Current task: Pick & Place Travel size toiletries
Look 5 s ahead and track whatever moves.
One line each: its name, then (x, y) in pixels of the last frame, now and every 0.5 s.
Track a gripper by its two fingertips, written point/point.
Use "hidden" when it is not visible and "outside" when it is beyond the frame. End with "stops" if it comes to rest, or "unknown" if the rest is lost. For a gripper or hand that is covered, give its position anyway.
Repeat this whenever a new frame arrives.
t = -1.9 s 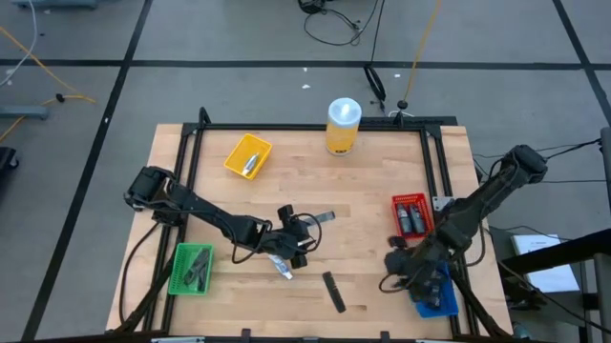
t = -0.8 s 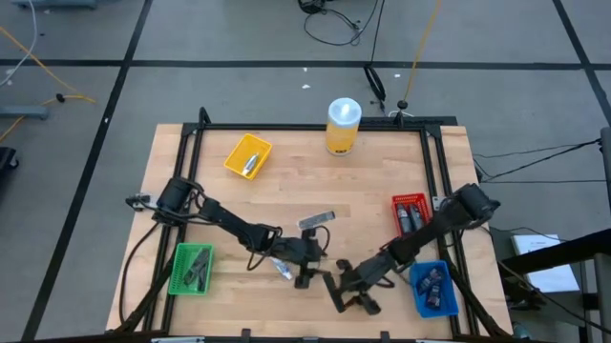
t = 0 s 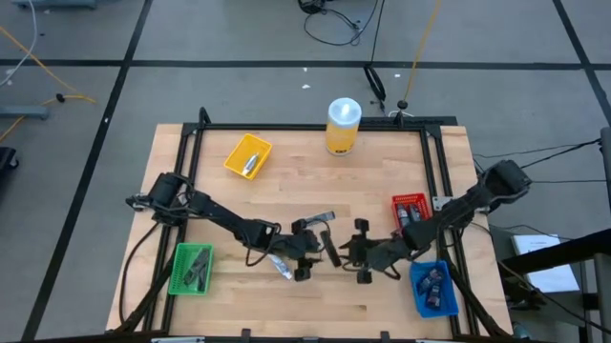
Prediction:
black comb: (330, 249) (335, 248) (347, 249) (346, 249) (345, 245) stops
robot's left gripper: (321, 245)/(323, 259) (332, 232)/(332, 233) (336, 253)/(336, 254) (344, 257)/(344, 257) (346, 256)/(346, 256) (333, 241)/(333, 242) (332, 228)/(332, 228) (341, 241)/(341, 241) (330, 258)/(330, 258) (332, 252)/(332, 252) (321, 245)/(321, 245)
robot's right gripper: (338, 256)/(338, 249) (342, 255)/(342, 249) (347, 243)/(347, 237) (338, 232)/(339, 228) (349, 236)/(349, 233) (353, 246)/(353, 245) (348, 232)/(348, 232) (348, 233)/(348, 232) (348, 240)/(349, 234) (346, 242)/(349, 230) (346, 241)/(348, 229)

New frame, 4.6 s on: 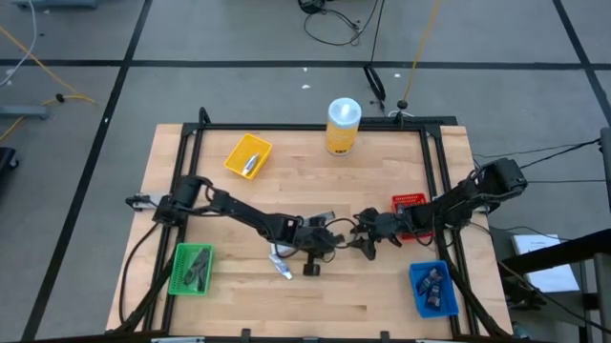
black comb: (344, 245) (343, 242) (342, 239) (342, 237) (343, 236) (341, 235) (340, 235) (338, 237) (337, 240) (306, 252) (268, 268)
robot's left gripper: (331, 252)/(331, 252) (323, 244)/(323, 244) (332, 233)/(332, 233) (342, 249)/(342, 249) (339, 242)/(339, 242) (342, 240)/(342, 240) (331, 245)/(331, 246) (334, 234)/(334, 238) (325, 233)/(326, 241) (324, 237)/(324, 238) (248, 248)/(248, 248)
robot's right gripper: (346, 242)/(349, 230) (346, 241)/(348, 229) (348, 244)/(350, 232) (348, 246)/(351, 235) (348, 247)/(350, 236) (349, 246)/(350, 235) (351, 236)/(351, 236) (342, 241)/(342, 241) (341, 241)/(341, 241) (341, 242)/(341, 240) (342, 256)/(340, 243)

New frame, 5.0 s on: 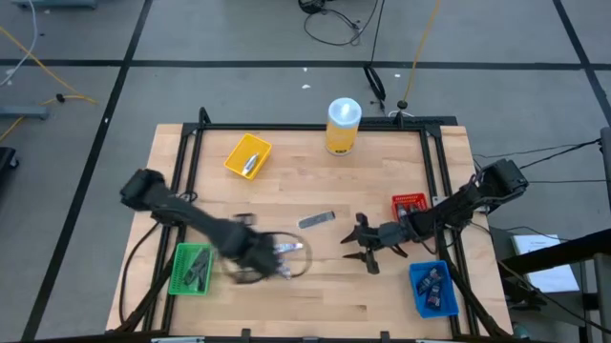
black comb: (268, 268) hidden hidden hidden (200, 271) stops
small white toothpaste tube: (286, 248) (286, 248) (286, 248) (286, 248) (286, 248) (286, 248) (286, 248) (286, 248) (286, 243) (268, 193) (252, 161)
robot's left gripper: (248, 248)/(248, 248) (187, 284)/(187, 284) (168, 270)/(168, 270) (176, 263)/(175, 264) (193, 257)/(189, 261) (200, 239)/(197, 256) (283, 230)/(286, 241) (292, 234)/(291, 250) (293, 242)/(294, 250) (278, 195)/(278, 196) (249, 148)/(251, 150)

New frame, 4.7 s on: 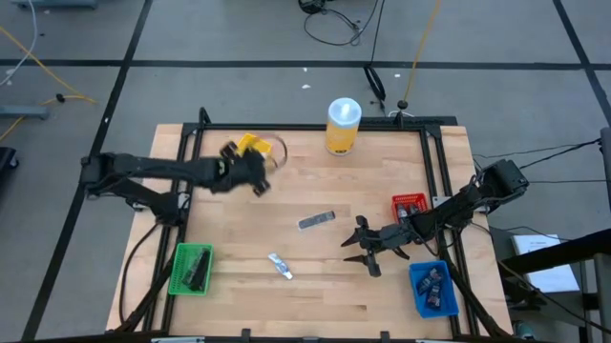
small white toothpaste tube: (281, 266) (281, 266) (281, 266) (281, 266) (281, 266) (281, 266) (281, 265) (268, 205) (258, 171) (253, 165) (248, 158)
robot's left gripper: (259, 161)/(260, 163) (247, 146)/(250, 148) (250, 151)/(252, 153) (252, 151)/(261, 157) (289, 219)/(289, 229) (290, 258)/(287, 274) (282, 258)/(279, 271) (272, 224)/(273, 225) (246, 156)/(248, 157) (244, 151)/(251, 155) (266, 167)/(271, 176)

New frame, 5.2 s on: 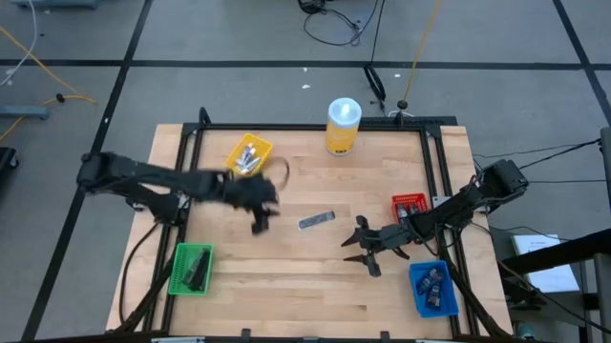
grey wrapped comb: (316, 220) (318, 219) (325, 216) (329, 212) (327, 212) (326, 212) (327, 212) (329, 211) (329, 211) (329, 213) (328, 216)
robot's left gripper: (279, 202)/(280, 212) (299, 233)/(300, 240) (306, 224)/(307, 227) (309, 227)/(309, 227) (316, 222)/(316, 222) (314, 228)/(314, 228) (315, 215)/(315, 216) (319, 217)/(319, 218) (325, 222)/(325, 222) (327, 219)/(327, 219) (330, 219)/(330, 219)
robot's right gripper: (343, 259)/(340, 247) (337, 238)/(338, 228) (335, 220)/(340, 209) (339, 208)/(345, 198) (338, 215)/(343, 206) (341, 217)/(345, 209) (340, 225)/(343, 216) (335, 223)/(338, 213) (332, 216)/(337, 207) (329, 221)/(332, 211) (333, 227)/(334, 217)

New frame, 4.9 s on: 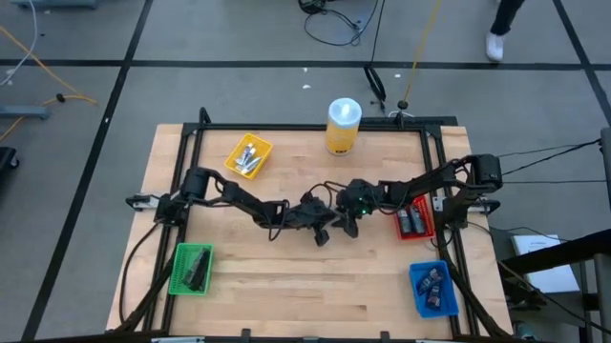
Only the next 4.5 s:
grey wrapped comb: (328, 215) (327, 219) (327, 222) (327, 221) (325, 220) (312, 224) (266, 238) hidden hidden hidden
robot's left gripper: (330, 219)/(330, 219) (322, 231)/(322, 231) (324, 212)/(325, 215) (325, 213)/(327, 226) (324, 218)/(325, 221) (320, 221)/(320, 222) (245, 250)/(245, 251) (163, 267)/(163, 267) (171, 270)/(171, 270) (188, 258)/(183, 269)

